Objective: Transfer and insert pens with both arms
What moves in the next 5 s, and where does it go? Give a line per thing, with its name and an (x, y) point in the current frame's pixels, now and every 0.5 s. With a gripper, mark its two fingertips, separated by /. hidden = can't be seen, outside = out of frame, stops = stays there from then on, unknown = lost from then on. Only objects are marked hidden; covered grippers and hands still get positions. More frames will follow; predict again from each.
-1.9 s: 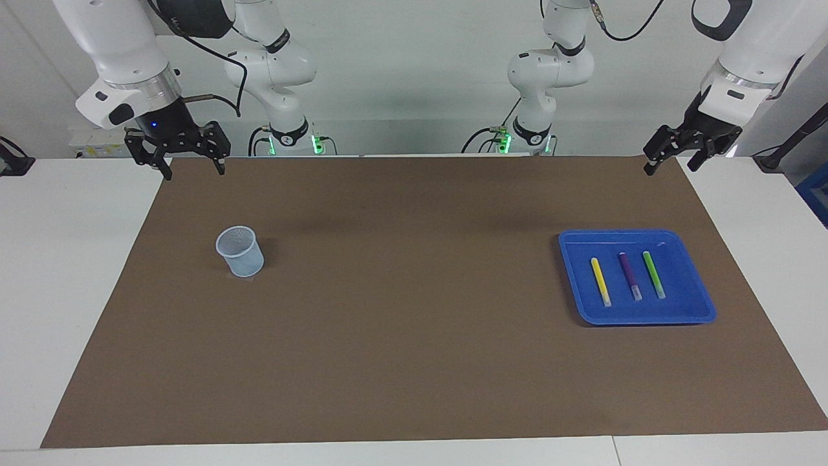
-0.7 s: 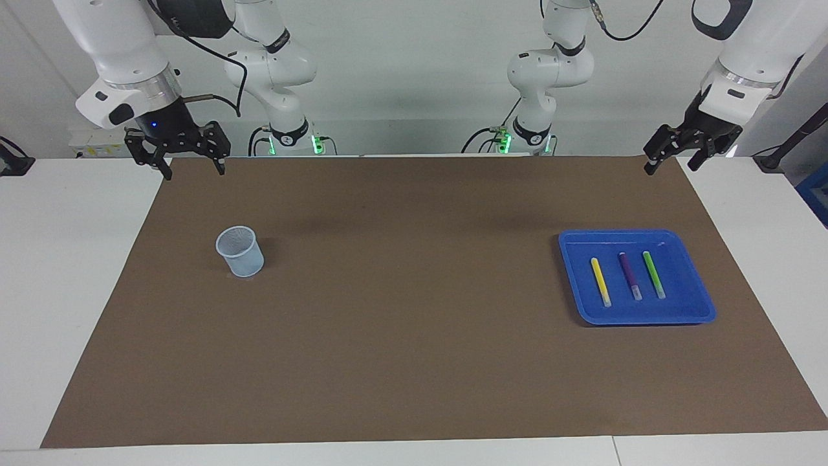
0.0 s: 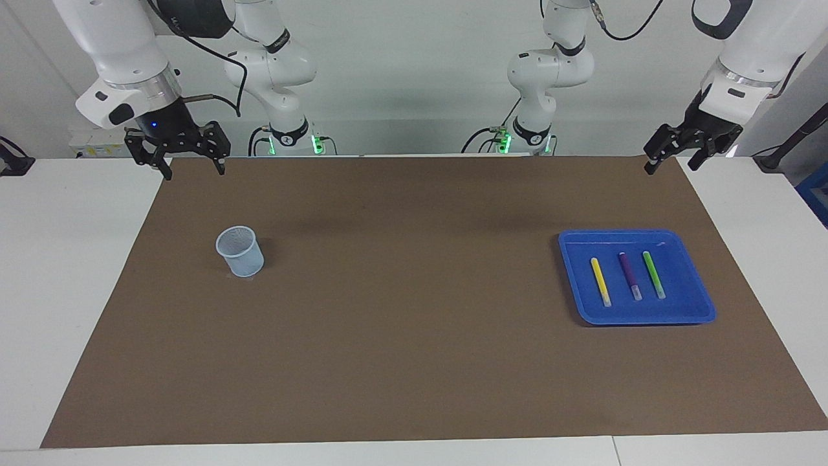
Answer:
yellow pen: (600, 282) (600, 282) (600, 282) (600, 282) (600, 282) (600, 282) (600, 282) (598, 282) (599, 281) (609, 265) (594, 233)
robot's left gripper: (653, 169)/(694, 165) (647, 179)/(686, 174) (624, 202)/(660, 197) (608, 236)/(643, 232) (596, 263)/(629, 259) (587, 281)/(618, 278) (594, 288)/(621, 286) (597, 294)/(607, 294) (600, 293)/(606, 293) (617, 276)/(623, 275) (595, 241)/(599, 237)

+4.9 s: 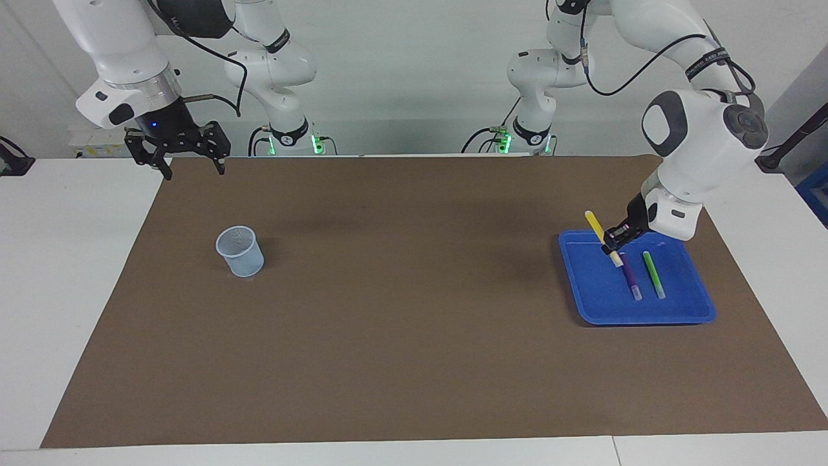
yellow pen: (604, 239) (558, 209) (535, 196) (511, 184) (481, 184) (477, 183) (476, 181) (476, 181) (474, 181) (444, 185) (390, 189)
robot's left gripper: (605, 248)/(610, 245) (565, 218)/(566, 213) (539, 195)/(539, 189) (517, 195)/(517, 190) (487, 194)/(486, 188) (482, 192)/(481, 186) (480, 189)/(479, 183) (480, 189)/(478, 182) (478, 188)/(476, 182) (469, 187)/(464, 169) (478, 185)/(472, 154)
robot's right gripper: (171, 176)/(220, 171) (171, 176)/(220, 171) (202, 177)/(249, 167) (306, 164)/(349, 150) (377, 162)/(416, 147) (433, 169)/(471, 156) (447, 179)/(482, 168) (454, 180)/(478, 172) (463, 179)/(471, 176) (459, 180)/(467, 177) (388, 196)/(395, 193)

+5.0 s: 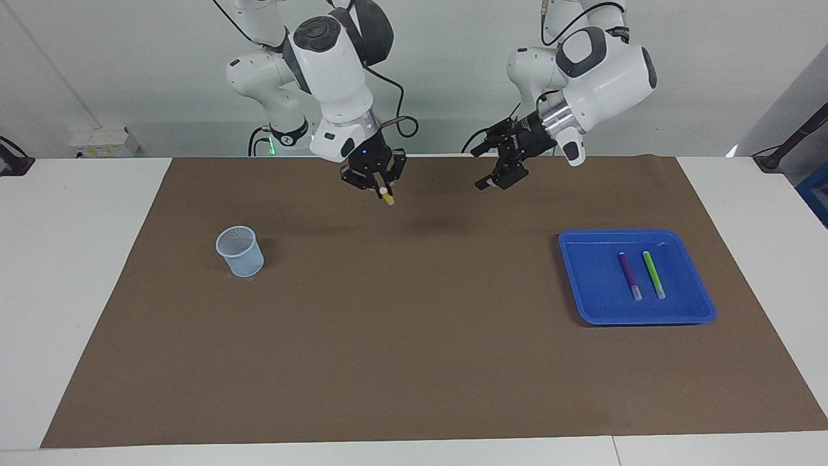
yellow pen: (383, 189) (275, 207) (250, 223) (233, 239) (242, 251) stops
purple pen: (630, 276) (630, 276) (630, 276) (630, 276) (630, 276) (630, 276) (630, 276) (630, 276) (629, 277) (631, 271) (612, 247)
robot's left gripper: (479, 185)/(474, 155) (523, 191)/(533, 173) (579, 190)/(603, 181) (613, 201)/(647, 199) (623, 236)/(657, 234) (627, 261)/(663, 261) (619, 272)/(653, 273) (622, 276)/(643, 276) (629, 279)/(635, 279) (629, 276)/(635, 276) (617, 253)/(622, 251)
robot's right gripper: (382, 196)/(390, 194) (271, 217)/(279, 214) (242, 235)/(249, 231) (228, 239)/(244, 230) (237, 239)/(266, 223) (270, 234)/(301, 219) (304, 224)/(336, 214) (321, 219)/(353, 212) (338, 215)/(368, 210) (339, 215)/(369, 211) (364, 204)/(396, 200)

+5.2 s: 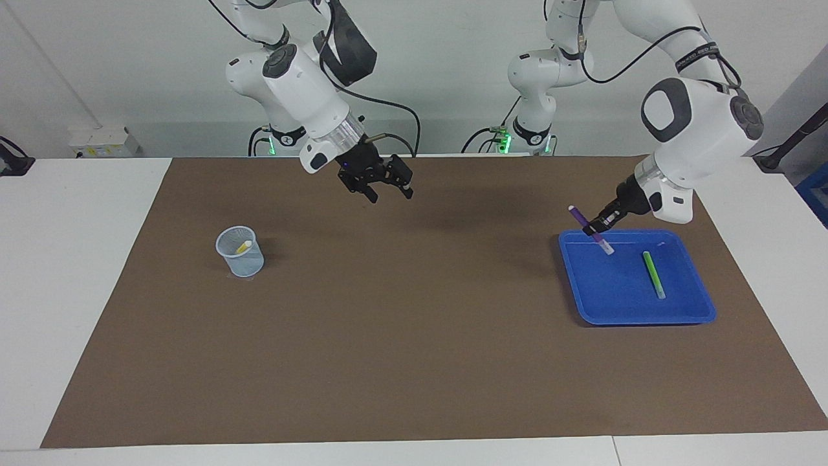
purple pen: (591, 230) (548, 201) (521, 183) (509, 176) (506, 175) (506, 174) (506, 173) (506, 173) (506, 173) (502, 174) (459, 182)
robot's left gripper: (592, 234)/(595, 231) (544, 200)/(544, 194) (517, 185)/(517, 179) (507, 179)/(506, 173) (506, 178)/(505, 172) (506, 178)/(505, 172) (505, 177)/(504, 171) (505, 177)/(504, 171) (505, 177)/(504, 171) (503, 177)/(502, 170) (512, 181)/(508, 152)
robot's right gripper: (376, 201)/(409, 197) (414, 192)/(445, 186) (459, 171)/(492, 159) (479, 168)/(512, 156) (484, 172)/(515, 160) (477, 172)/(506, 162) (478, 177)/(506, 168) (480, 175)/(508, 166) (487, 174)/(503, 169) (493, 172)/(501, 169) (469, 184)/(476, 182)

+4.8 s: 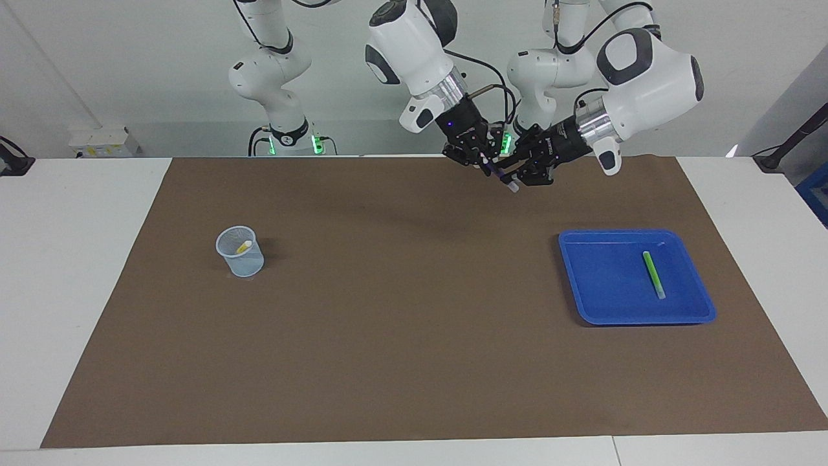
purple pen: (501, 175) (417, 188) (331, 203) (258, 220) (239, 228) (238, 243) (242, 252) stops
green pen: (653, 274) (653, 274) (653, 274) (653, 274) (653, 274) (653, 274) (653, 274) (653, 274) (652, 275) (651, 266) (626, 238)
robot's left gripper: (506, 180)/(503, 163) (522, 184)/(519, 155) (562, 190)/(573, 171) (613, 184)/(640, 179) (641, 218)/(675, 217) (638, 254)/(674, 254) (640, 271)/(674, 272) (641, 279)/(666, 279) (653, 280)/(660, 280) (651, 270)/(657, 270) (626, 241)/(631, 239)
robot's right gripper: (489, 175)/(496, 173) (424, 194)/(432, 192) (312, 213)/(320, 210) (260, 221)/(266, 217) (230, 230)/(236, 225) (230, 232)/(242, 224) (244, 234)/(268, 217) (283, 227)/(311, 212) (320, 222)/(349, 212) (354, 215)/(382, 208) (373, 209)/(399, 203)

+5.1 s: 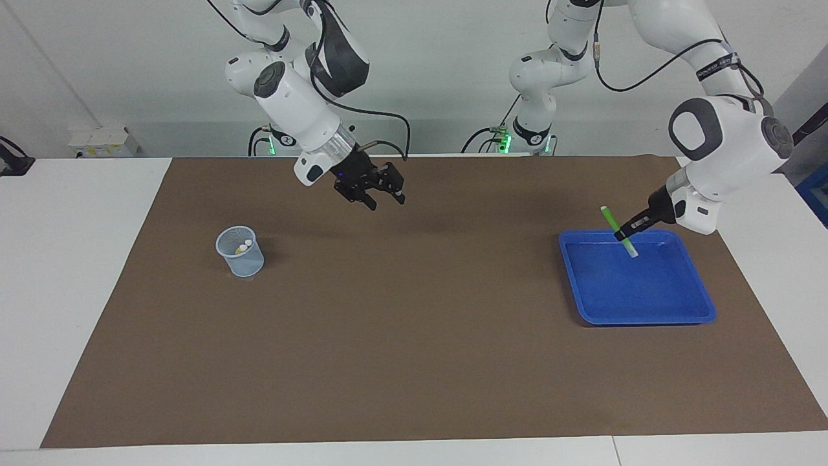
green pen: (620, 232) (568, 202) (539, 186) (518, 174) (512, 170) (511, 169) (510, 168) (510, 168) (469, 175) (352, 187) (271, 212)
robot's left gripper: (615, 234)/(619, 231) (564, 204)/(565, 199) (535, 187)/(535, 181) (517, 179)/(517, 173) (513, 176)/(513, 169) (512, 176)/(512, 169) (512, 175)/(512, 168) (512, 175)/(512, 168) (514, 179)/(514, 149) (550, 196)/(552, 167) (599, 200)/(592, 172)
robot's right gripper: (380, 207)/(406, 201) (404, 192)/(433, 185) (446, 183)/(476, 170) (481, 160)/(514, 142) (487, 166)/(518, 151) (494, 163)/(514, 153) (499, 165)/(510, 159) (500, 164)/(508, 161) (467, 177)/(474, 174) (348, 188)/(356, 186) (259, 212)/(265, 209)

